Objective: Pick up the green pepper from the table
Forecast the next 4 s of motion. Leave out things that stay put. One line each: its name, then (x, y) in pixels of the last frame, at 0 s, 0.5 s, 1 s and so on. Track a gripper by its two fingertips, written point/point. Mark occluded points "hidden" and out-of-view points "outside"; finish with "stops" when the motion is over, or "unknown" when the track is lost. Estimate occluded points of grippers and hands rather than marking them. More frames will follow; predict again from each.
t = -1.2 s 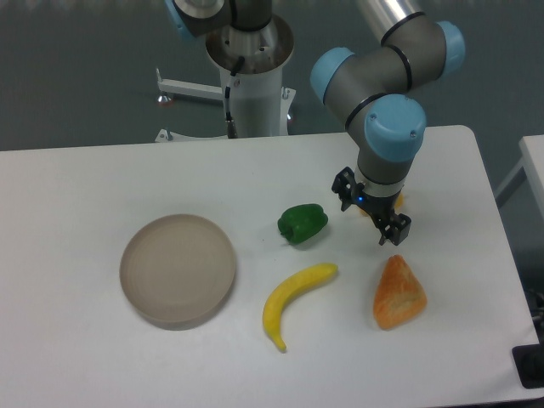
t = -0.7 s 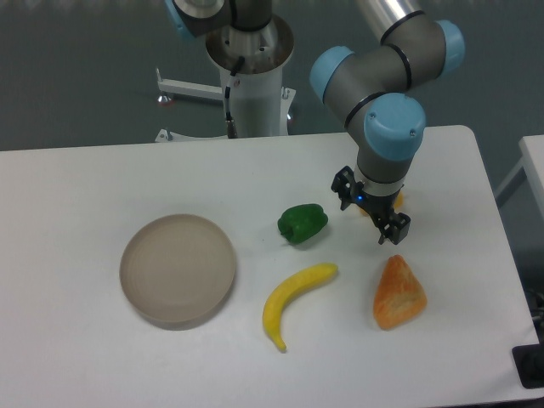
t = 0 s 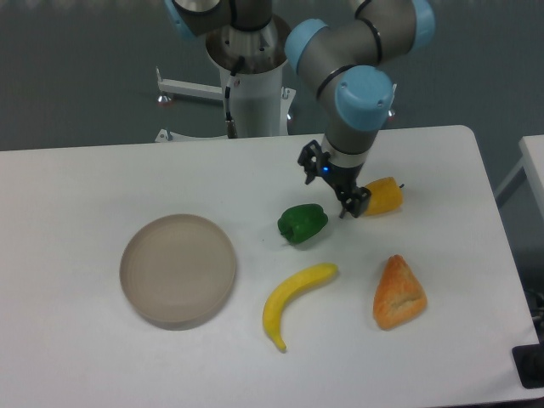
green pepper: (303, 224) (303, 224) (302, 223) (302, 223) (315, 214) (345, 215) (359, 223) stops
gripper: (343, 214)/(311, 184) (322, 221)/(293, 190) (315, 237)/(288, 206) (302, 232)/(291, 219) (314, 220)/(307, 213) (351, 220)/(343, 213) (362, 230)/(354, 223) stops

